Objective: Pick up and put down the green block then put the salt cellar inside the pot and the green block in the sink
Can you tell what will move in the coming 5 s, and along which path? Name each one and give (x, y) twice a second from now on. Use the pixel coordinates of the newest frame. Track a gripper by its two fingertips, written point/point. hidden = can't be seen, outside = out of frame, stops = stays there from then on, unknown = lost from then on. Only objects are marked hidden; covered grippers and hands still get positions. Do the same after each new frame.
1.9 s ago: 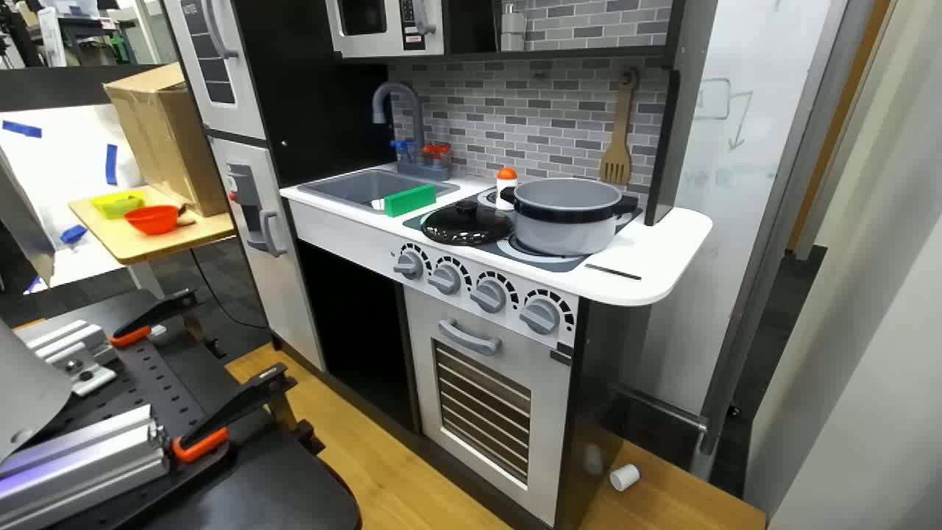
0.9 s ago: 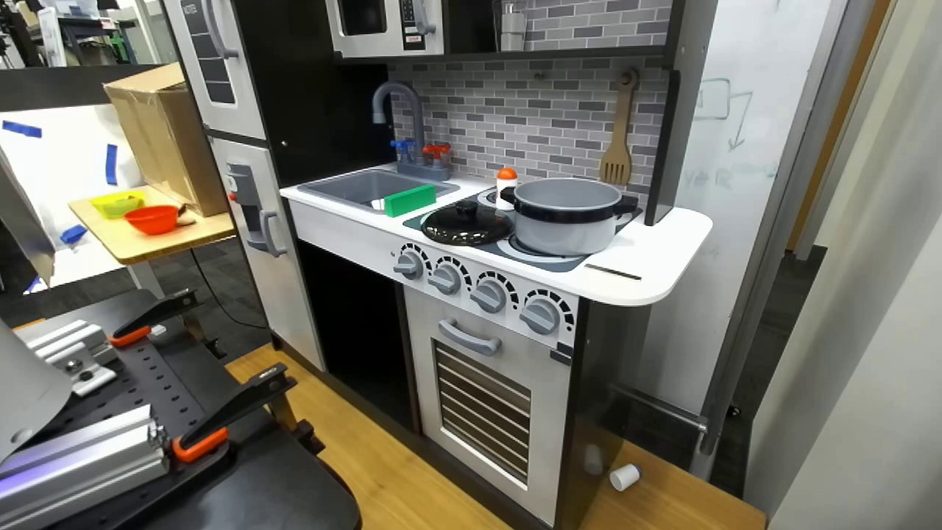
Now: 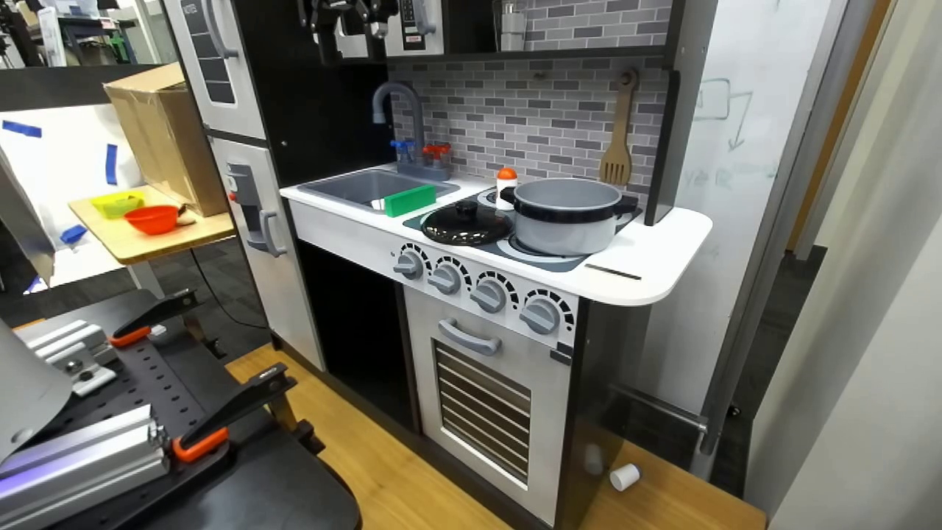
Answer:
black robot gripper: (330, 66)/(378, 62) (359, 90)/(409, 85) (359, 90)/(409, 85) (369, 117)/(418, 118) (374, 142)/(422, 146) (371, 151)/(420, 155) (372, 152)/(419, 156) (375, 169)/(421, 175) (377, 183)/(422, 192) stops

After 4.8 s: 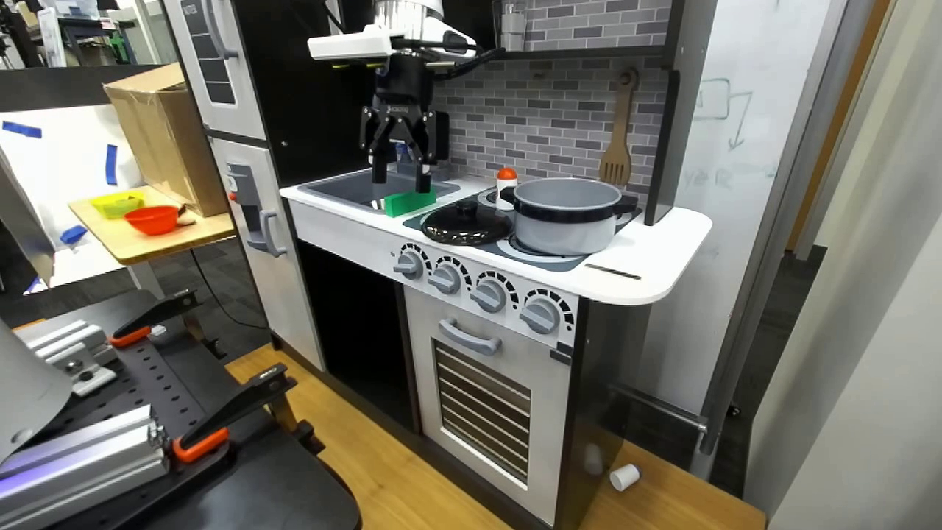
green block: (409, 200) (409, 200) (409, 200) (409, 200) (409, 200) (407, 198) (407, 190) (401, 162) (380, 144) (384, 147) (390, 147)
black robot gripper: (378, 184)/(422, 193) (378, 168)/(423, 178) (374, 180)/(419, 192) (378, 194)/(420, 208) (386, 196)/(419, 207) (390, 198)/(411, 207) (393, 192)/(406, 198) (388, 163)/(401, 169) (369, 145)/(383, 149) (376, 150)/(393, 153) (383, 151)/(402, 152)

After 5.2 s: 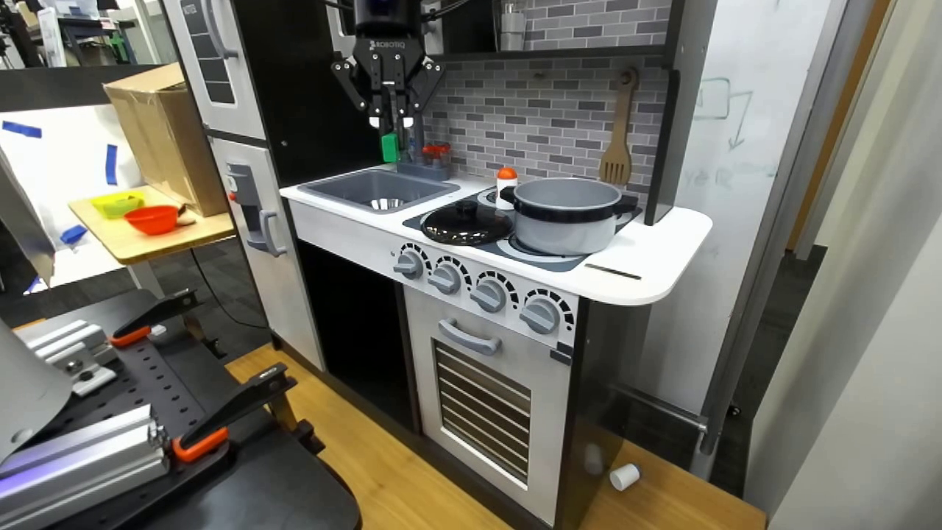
green block: (390, 146) (391, 147) (399, 156) (406, 166) (404, 171) (399, 175) (389, 185) (387, 196) (390, 202) (406, 204) (417, 206)
black robot gripper: (383, 149)/(402, 150) (383, 150)/(402, 152) (390, 159)/(408, 161) (397, 169)/(415, 170) (395, 174)/(413, 176) (390, 178)/(409, 180) (380, 191)/(399, 192) (377, 202)/(396, 203) (380, 208)/(399, 208) (396, 210)/(414, 211) (403, 212)/(426, 213)

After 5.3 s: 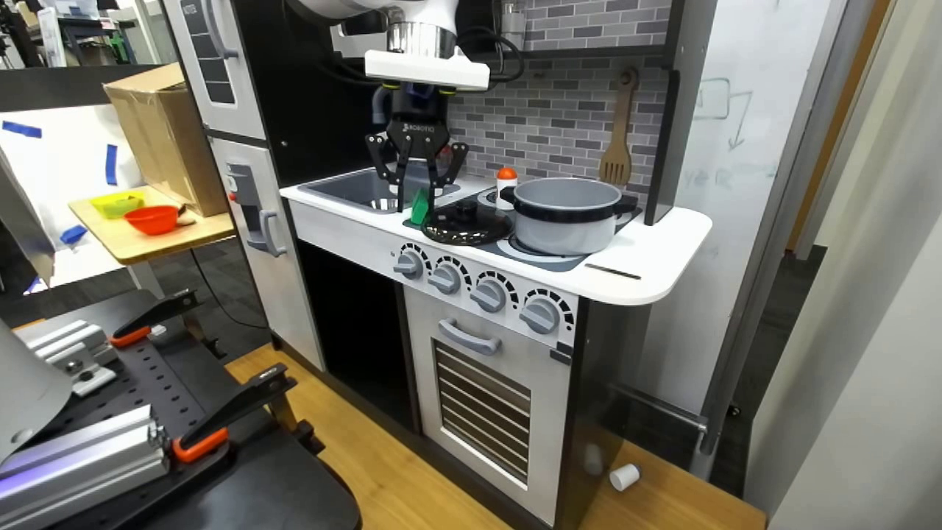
black robot gripper: (399, 212)/(431, 213) (399, 212)/(431, 213) (391, 208)/(440, 210) (371, 191)/(433, 193) (347, 169)/(415, 172) (335, 168)/(405, 173) (336, 163)/(402, 172) (345, 150)/(401, 161) (347, 156)/(403, 168) (359, 159)/(415, 172) (389, 160)/(449, 170)

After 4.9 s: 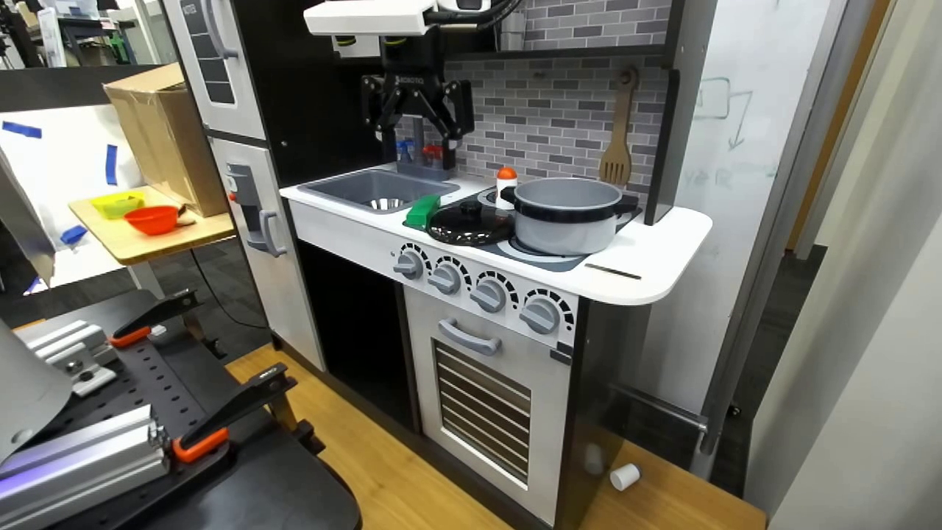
black robot gripper: (389, 160)/(449, 169) (388, 160)/(447, 171) (394, 152)/(453, 160) (419, 145)/(480, 145) (427, 148)/(487, 148) (430, 147)/(490, 147) (447, 150)/(508, 150) (458, 161)/(517, 161) (464, 167)/(520, 170) (468, 172)/(523, 178) (475, 177)/(517, 182)

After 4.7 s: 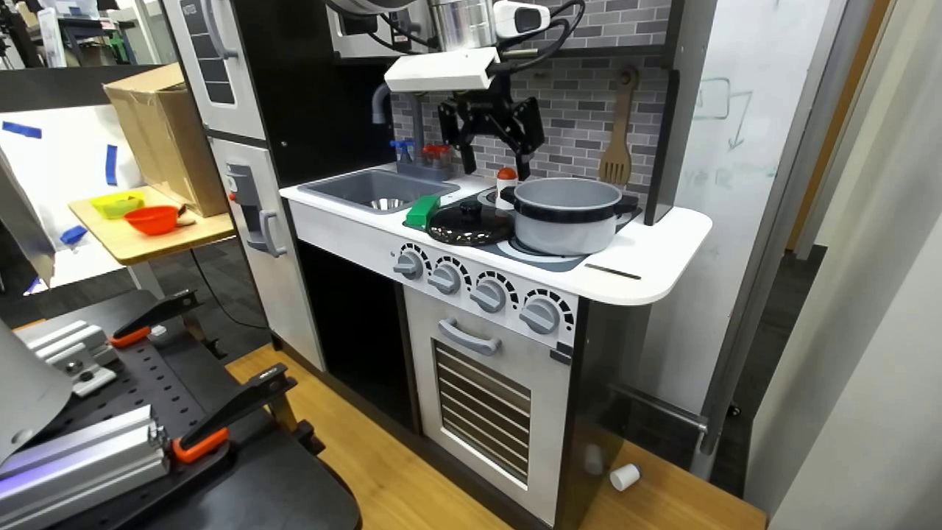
white salt cellar with orange cap: (506, 188) (504, 188) (499, 187) (492, 183) (472, 171) (479, 161) (490, 151) (502, 141) (534, 140) (563, 137) (548, 133)
black robot gripper: (469, 174)/(524, 180) (478, 179)/(513, 184) (484, 181)/(509, 184) (480, 177)/(502, 180) (460, 166)/(484, 169) (467, 156)/(491, 158) (477, 145)/(502, 146) (489, 135)/(514, 135) (519, 135)/(546, 135) (547, 130)/(577, 129) (534, 127)/(560, 126)

